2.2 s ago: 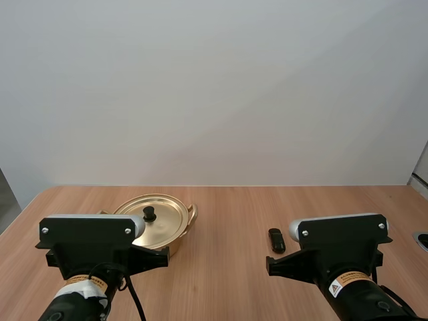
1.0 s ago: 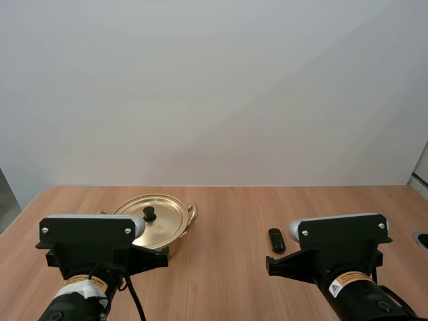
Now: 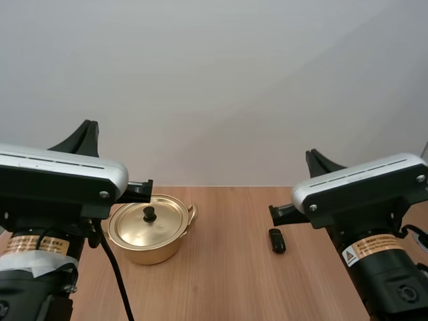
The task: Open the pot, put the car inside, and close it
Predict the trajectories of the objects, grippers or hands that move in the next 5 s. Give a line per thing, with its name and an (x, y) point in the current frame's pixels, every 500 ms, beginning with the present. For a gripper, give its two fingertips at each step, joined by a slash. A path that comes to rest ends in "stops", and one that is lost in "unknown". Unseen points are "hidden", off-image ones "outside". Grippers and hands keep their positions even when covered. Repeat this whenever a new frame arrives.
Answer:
gold pot lid with black knob: (148, 221) (148, 221) (148, 221) (148, 221) (148, 221) (148, 221) (148, 221) (148, 221) (148, 221) (147, 216) (128, 143)
robot's left gripper: (90, 126)/(90, 126) (86, 114)/(86, 114) (116, 153)/(116, 153) (140, 163)/(140, 163) (144, 186)/(152, 189) (133, 199)/(160, 210) (135, 202)/(161, 213) (138, 208)/(162, 218) (142, 211)/(157, 217) (144, 207)/(155, 212) (142, 144)/(154, 149)
robot's right gripper: (313, 155)/(313, 155) (323, 159)/(323, 159) (323, 170)/(323, 170) (322, 171)/(322, 171) (321, 171)/(321, 171) (321, 171)/(321, 171) (321, 171)/(321, 171) (321, 171)/(321, 171) (321, 171)/(321, 171) (321, 171)/(321, 171) (318, 178)/(318, 178)

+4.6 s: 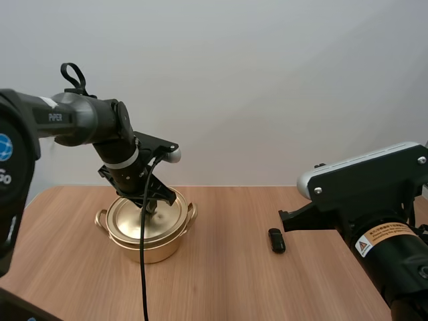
gold pot lid with black knob: (147, 215) (123, 125) (99, 36) (79, 0) (66, 0) (67, 0) (66, 0) (66, 0) (66, 0) (66, 0) hidden
black toy car: (277, 241) (277, 241) (277, 241) (277, 241) (277, 241) (277, 241) (277, 241) (277, 241) (278, 241) (274, 221) (221, 150)
robot's left gripper: (143, 204)/(154, 209) (139, 124)/(152, 128) (93, 24)/(117, 31) outside outside outside outside outside outside outside outside
robot's right gripper: (321, 171)/(321, 171) (315, 180)/(315, 180) (294, 201)/(294, 201) (283, 203)/(283, 203) (268, 211)/(289, 201) (265, 227)/(288, 219) (268, 240)/(289, 231) (268, 244)/(288, 236) (272, 249)/(284, 243) (267, 228)/(279, 222) (218, 163)/(229, 156)

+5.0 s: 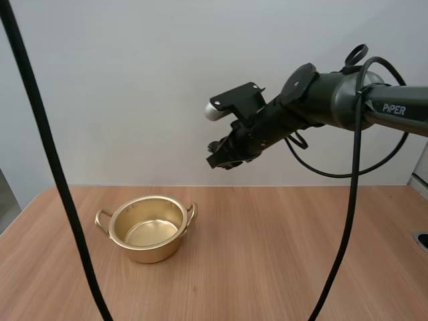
gold pot lid with black knob: hidden hidden hidden hidden hidden hidden hidden hidden (96, 36) (122, 118) (141, 172)
black toy car: (221, 150) (185, 182) (149, 213) (152, 221) (155, 228) (157, 235) stops
robot's left gripper: outside outside outside outside outside outside outside outside (81, 23)/(103, 32) (113, 108)/(129, 113) (141, 170)/(153, 173)
robot's right gripper: (218, 163)/(229, 156) (149, 180)/(160, 169) (148, 224)/(155, 213) (154, 239)/(161, 228) (154, 238)/(161, 227) (153, 238)/(161, 225) (146, 215)/(156, 200) (199, 137)/(200, 137) (291, 63)/(291, 63) (322, 36)/(322, 36) (336, 15)/(336, 15)

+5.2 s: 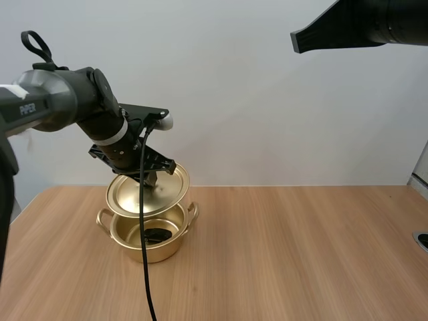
gold pot lid with black knob: (148, 189) (148, 200) (148, 206) (147, 213) (147, 219) stops
robot's left gripper: (142, 178)/(154, 181) (143, 189)/(154, 192) (143, 204)/(154, 207) (143, 205)/(154, 208) (143, 209)/(154, 213) (143, 207)/(159, 211) (134, 156)/(163, 162) (108, 84)/(149, 89) (82, 115)/(132, 121) (87, 151)/(135, 155) (91, 175)/(136, 184)
robot's right gripper: (336, 14)/(336, 14) (337, 14)/(337, 14) (339, 16)/(339, 16) (339, 19)/(339, 19) (339, 20)/(339, 20) (338, 21)/(338, 21) (328, 55)/(328, 55) (307, 100)/(307, 100) (307, 99)/(307, 99) (307, 109)/(307, 109) (307, 121)/(307, 121)

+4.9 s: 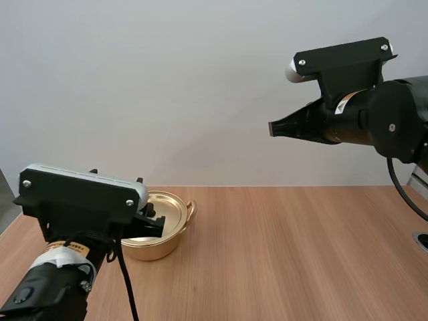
robot's left gripper: (94, 176)/(139, 184) (90, 175)/(135, 184) (96, 197)/(138, 201) (99, 202)/(140, 206) (100, 217)/(138, 228) (109, 224)/(148, 228) (112, 228)/(136, 231) (121, 230)/(121, 230) (124, 226)/(124, 226) stops
robot's right gripper: (307, 121)/(307, 121) (307, 116)/(307, 116) (307, 118)/(307, 118) (308, 119)/(308, 119) (308, 120)/(308, 120) (308, 121)/(308, 121) (308, 129)/(308, 129) (309, 133)/(309, 133) (298, 170)/(298, 170) (298, 188)/(298, 188) (313, 206)/(313, 206)

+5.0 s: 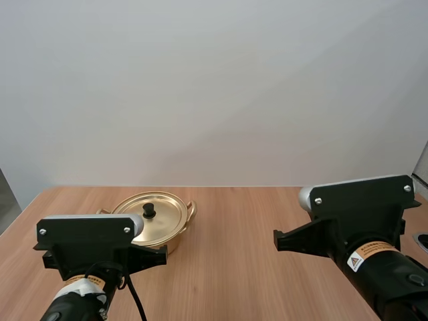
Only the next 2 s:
robot's right gripper: (313, 206)/(313, 206) (308, 221)/(308, 221) (300, 231)/(300, 231) (300, 236)/(300, 236) (300, 236)/(300, 236)

